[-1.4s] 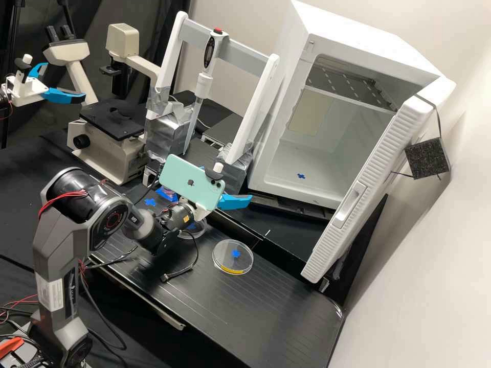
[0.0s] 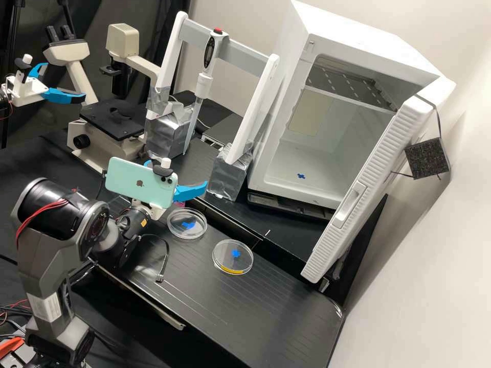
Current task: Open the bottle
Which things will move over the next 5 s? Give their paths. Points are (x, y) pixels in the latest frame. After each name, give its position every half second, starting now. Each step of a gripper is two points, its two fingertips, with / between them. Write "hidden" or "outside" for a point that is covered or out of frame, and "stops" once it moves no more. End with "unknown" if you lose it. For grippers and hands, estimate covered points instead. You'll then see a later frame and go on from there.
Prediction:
robot's right gripper: (209, 184)/(150, 161) (188, 173)/(177, 169) (188, 173)/(177, 169) (188, 173)/(177, 169) (185, 172)/(174, 168) (184, 171)/(173, 167) (184, 170)/(173, 166) (182, 163)/(170, 159) (164, 173)/(151, 169) (158, 182)/(146, 179) (166, 186)/(154, 182)

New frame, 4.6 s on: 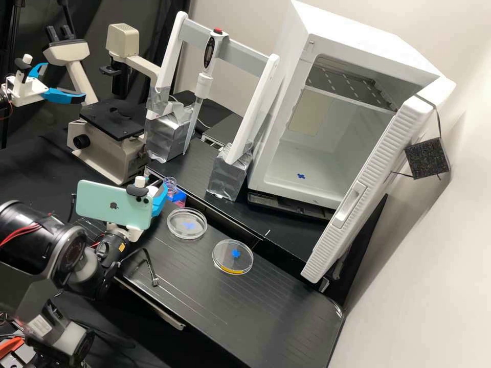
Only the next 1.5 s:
robot's right gripper: (163, 184)/(151, 181) (165, 186)/(153, 183) (185, 200)/(121, 183) (190, 195)/(126, 178)

